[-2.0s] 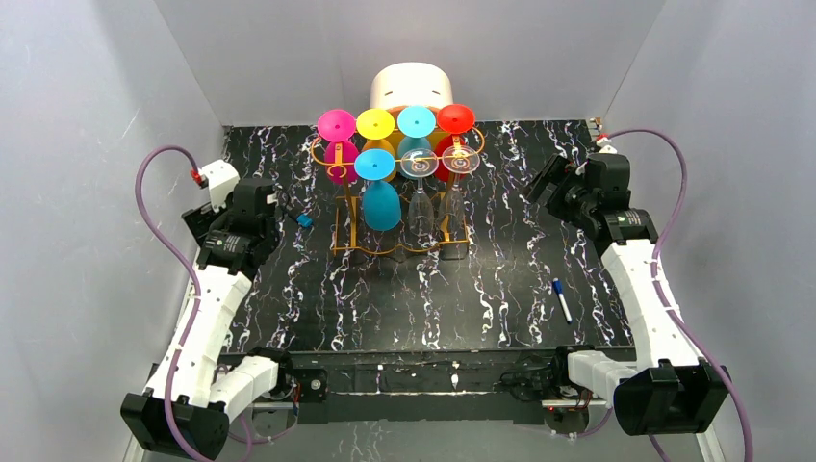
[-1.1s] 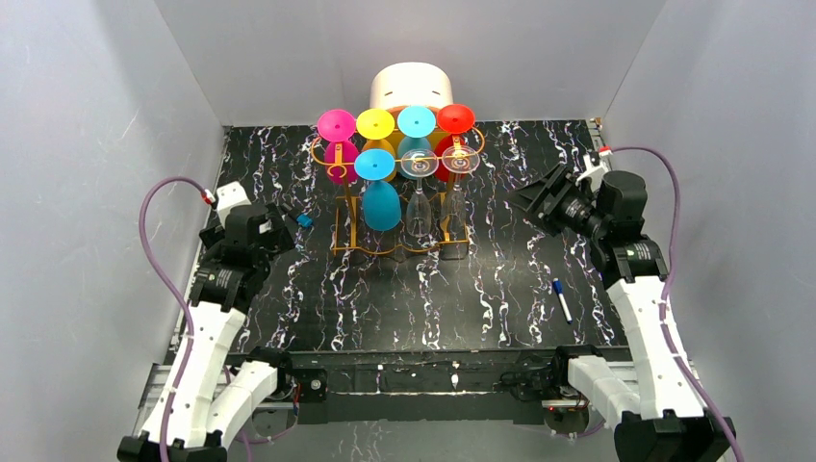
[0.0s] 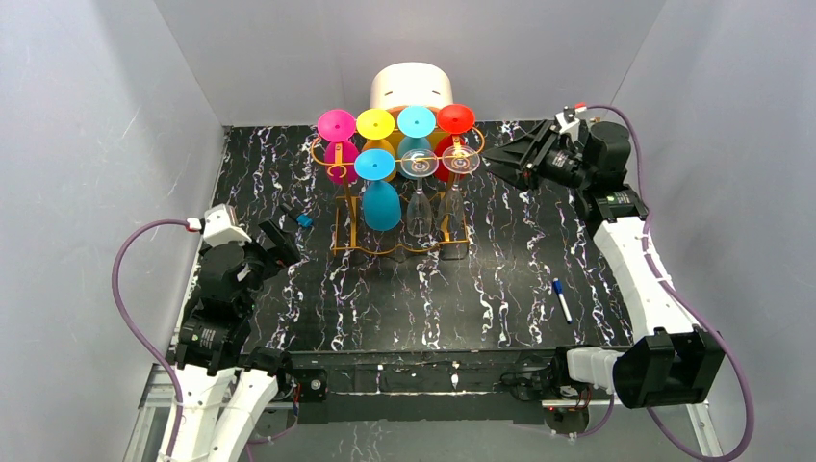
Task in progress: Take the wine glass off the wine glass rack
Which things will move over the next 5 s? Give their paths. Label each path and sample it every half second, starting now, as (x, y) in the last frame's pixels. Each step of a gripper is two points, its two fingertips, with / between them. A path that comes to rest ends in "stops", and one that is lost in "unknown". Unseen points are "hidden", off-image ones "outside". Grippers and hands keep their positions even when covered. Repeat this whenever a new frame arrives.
clear wine glass: (455, 189) (455, 189) (455, 186) (455, 185) (457, 189) (459, 214) (456, 256) (450, 271) stops
robot's left gripper: (253, 248)/(290, 234) (246, 255)/(284, 240) (242, 251)/(282, 238) (259, 236)/(296, 231) (268, 239)/(305, 234) (291, 246)/(325, 243) (345, 275)/(367, 280) (372, 274)/(387, 280) (393, 271)/(405, 275) (421, 277)/(432, 283) (433, 273)/(440, 276)
robot's right gripper: (484, 152)/(487, 165) (471, 158)/(473, 163) (472, 155)/(473, 156) (473, 154)/(473, 155) (476, 158)/(476, 159) (476, 185)/(476, 186) (472, 237)/(472, 238) (462, 252)/(463, 253) (461, 249)/(462, 250) (457, 256)/(458, 256) (456, 258)/(456, 258)

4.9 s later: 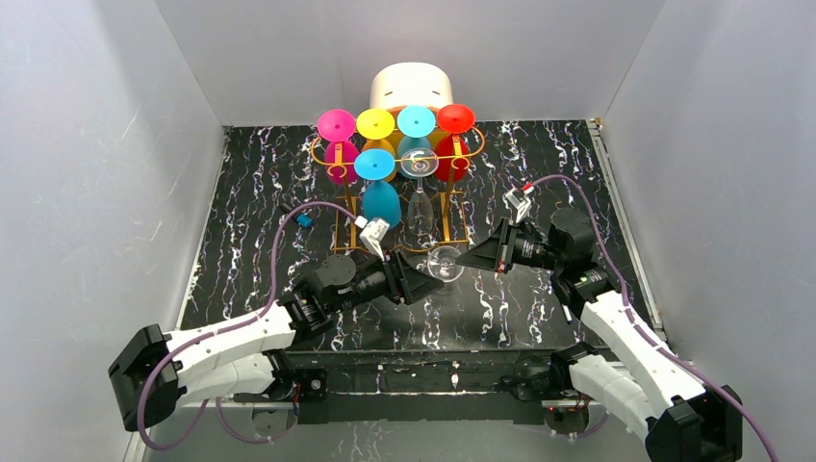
robot's left gripper: (432, 277)/(441, 280) (445, 274)/(447, 275) (450, 282)/(450, 282) (453, 292)/(453, 292) (453, 291)/(453, 291) (450, 282)/(451, 283) (449, 280)/(453, 283) (455, 284)/(459, 285) (447, 279)/(449, 279) (454, 283)/(455, 283) (455, 288)/(455, 288)

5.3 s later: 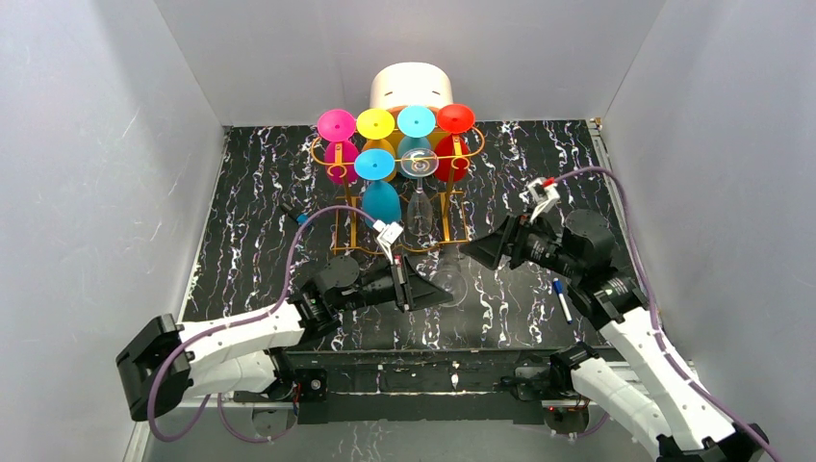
robot's left gripper: (451, 294)/(451, 294) (441, 307)/(441, 307) (438, 301)/(438, 301) (439, 308)/(439, 308) (436, 284)/(436, 284) (417, 315)/(417, 316) (416, 316)/(416, 316) (411, 320)/(411, 320) stops
robot's right gripper: (461, 244)/(480, 239) (474, 240)/(499, 254) (481, 226)/(496, 252) (481, 213)/(489, 236) (479, 224)/(486, 238) (481, 225)/(484, 233) (484, 239)/(481, 245) (482, 230)/(479, 240) (473, 243)/(469, 251) (472, 246)/(470, 251) (469, 251)/(468, 253)

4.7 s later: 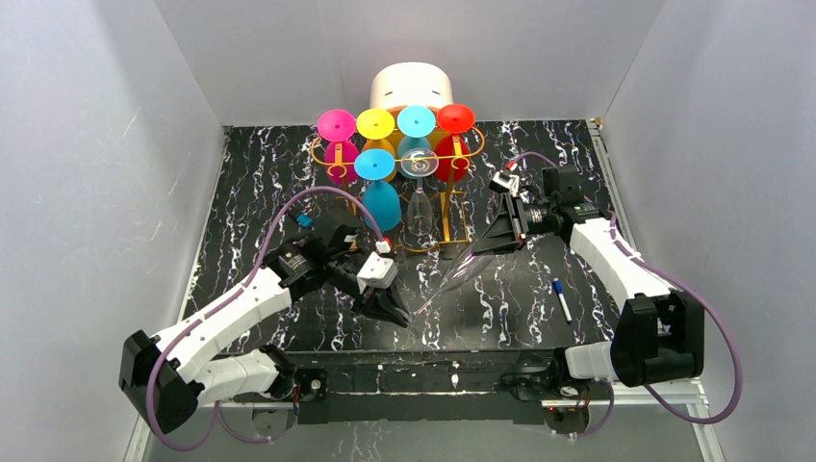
clear wine glass: (455, 277) (454, 278) (451, 278) (452, 272) (471, 259) (516, 230) (513, 198) (500, 188) (502, 189) (508, 189) (509, 189)
robot's left gripper: (409, 320)/(409, 320) (407, 320)/(406, 321) (403, 302)/(397, 324) (393, 290)/(389, 331) (368, 266)/(385, 301) (342, 259)/(374, 276) (332, 257)/(366, 270) stops
robot's right gripper: (472, 248)/(470, 252) (470, 252)/(470, 253) (466, 253)/(466, 253) (464, 248)/(464, 249) (483, 236)/(484, 236) (523, 206)/(524, 206) (515, 174)/(516, 174) (496, 166)/(498, 166) (501, 167)/(502, 167) (500, 168)/(513, 169) (498, 142)/(521, 144)

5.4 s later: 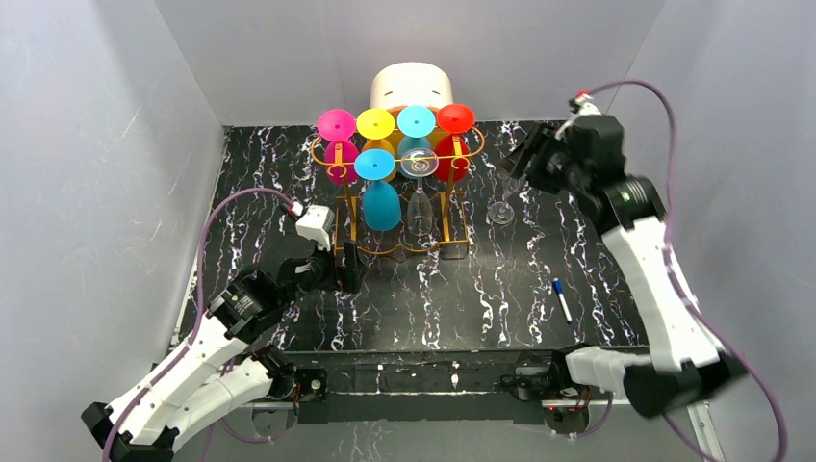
clear wine glass: (420, 199) (420, 199) (420, 199) (422, 198) (427, 193) (425, 193) (423, 189) (422, 192) (421, 195) (421, 202) (422, 231)
robot's right gripper: (499, 161)/(522, 171) (439, 175)/(451, 185) (423, 166)/(437, 177) (424, 160)/(433, 168) (429, 153)/(436, 160) (427, 153)/(432, 159) (429, 157)/(430, 158) (431, 155)/(432, 156) (436, 158)/(437, 160) (431, 167)/(432, 169) (425, 187)/(427, 188)

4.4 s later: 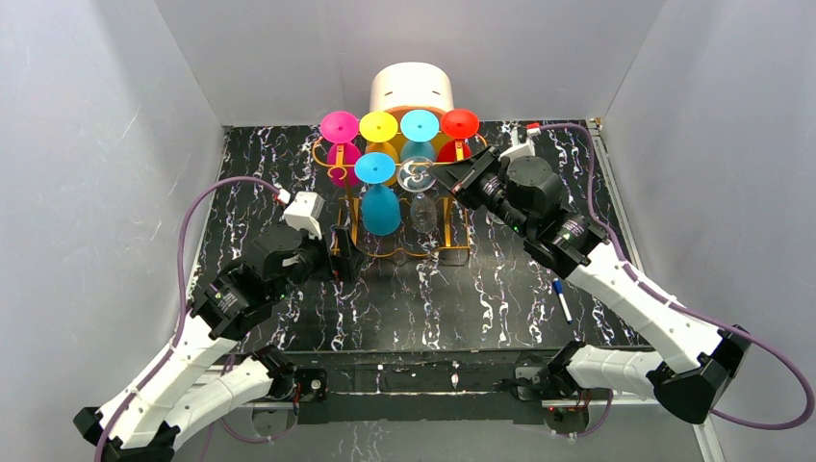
clear wine glass: (421, 198) (421, 227) (422, 253) (421, 258) (420, 264) (420, 263) (422, 259) (422, 259) (424, 267) (426, 275) (424, 274)
robot's left gripper: (327, 247)/(363, 254) (340, 250)/(373, 261) (389, 252)/(405, 261) (411, 257)/(412, 258) (413, 265)/(413, 265) (412, 271)/(418, 277) (421, 279)/(425, 283) (425, 273)/(426, 274) (427, 281)/(427, 281) (422, 296)/(422, 297) (415, 304)/(415, 304)
robot's right gripper: (430, 169)/(431, 170) (424, 193)/(425, 194) (428, 232)/(430, 232) (420, 239)/(421, 238) (414, 250)/(416, 248) (414, 253)/(414, 253) (418, 253)/(418, 253) (418, 252)/(418, 252) (421, 254)/(423, 251) (452, 225)/(469, 221) (474, 246)/(497, 258)

